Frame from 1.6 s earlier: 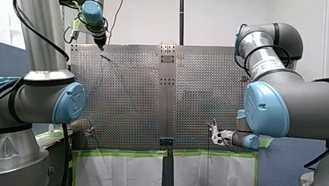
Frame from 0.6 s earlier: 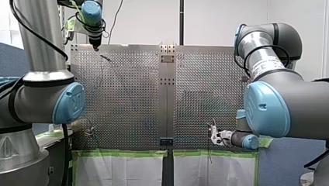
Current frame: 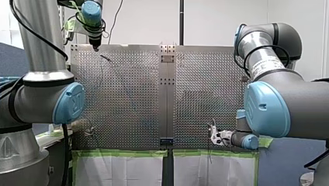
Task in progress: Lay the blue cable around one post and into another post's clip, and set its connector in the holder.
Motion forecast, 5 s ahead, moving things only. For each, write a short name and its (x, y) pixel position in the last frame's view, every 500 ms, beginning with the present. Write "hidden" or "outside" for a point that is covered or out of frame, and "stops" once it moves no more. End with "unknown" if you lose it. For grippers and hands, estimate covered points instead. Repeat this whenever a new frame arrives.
robot's left gripper: (97, 44) (97, 44) (97, 44) (97, 44) (97, 44) (97, 45) (109, 56) (116, 74) (124, 82) (136, 91) (150, 101)

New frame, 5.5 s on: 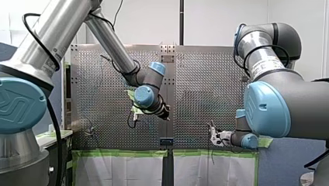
robot's left gripper: (166, 113) (182, 117) (179, 118) (178, 121) (187, 130) (192, 137) (191, 140) (189, 137) (188, 137) (187, 143) (189, 134)
robot's right gripper: (213, 134) (213, 135) (214, 135) (215, 135) (216, 135) (217, 135) (217, 135) (217, 135) (218, 135) stops

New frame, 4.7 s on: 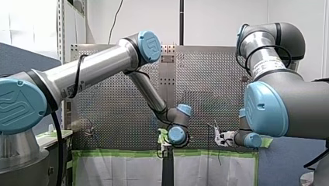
robot's left gripper: (186, 141) (191, 133) (194, 130) (196, 134) (197, 140) (197, 137) (199, 134) (196, 131) (195, 128) (194, 126) (193, 126)
robot's right gripper: (219, 135) (222, 136) (231, 136) (236, 132) (239, 129) (242, 129) (243, 128) (243, 128) (243, 125) (244, 122) (245, 125)

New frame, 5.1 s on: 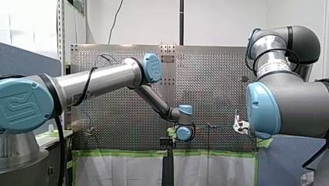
robot's left gripper: (193, 126) (195, 128) (199, 124) (199, 135) (205, 136) (207, 129) stops

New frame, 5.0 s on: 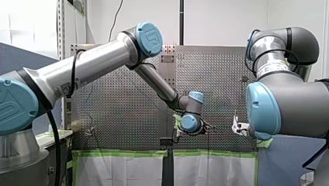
robot's left gripper: (205, 129) (202, 121) (206, 112) (187, 107) (173, 105) (152, 100) (145, 97) (139, 93) (127, 94) (124, 79) (109, 67)

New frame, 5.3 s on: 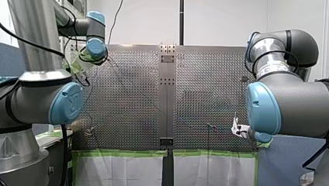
robot's left gripper: (97, 60) (89, 57) (92, 64) (102, 63) (101, 65) (97, 65) (100, 68) (99, 65) (97, 60) (97, 61) (97, 63)

